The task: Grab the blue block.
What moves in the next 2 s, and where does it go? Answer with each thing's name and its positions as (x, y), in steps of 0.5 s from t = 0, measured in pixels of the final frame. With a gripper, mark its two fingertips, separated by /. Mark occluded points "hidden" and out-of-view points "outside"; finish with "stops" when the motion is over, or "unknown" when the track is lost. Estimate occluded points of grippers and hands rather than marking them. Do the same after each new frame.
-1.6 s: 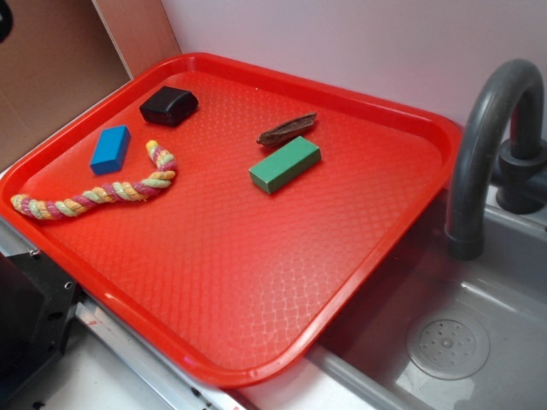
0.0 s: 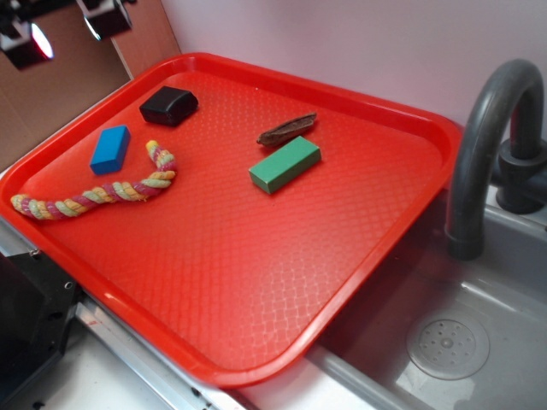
blue block: (110, 150) (110, 150) (110, 150) (123, 144) (136, 136)
robot's right gripper: (40, 55)/(103, 32) (53, 97)/(111, 82) (76, 129)/(130, 115) (95, 145)/(149, 134) (107, 155)/(147, 150)

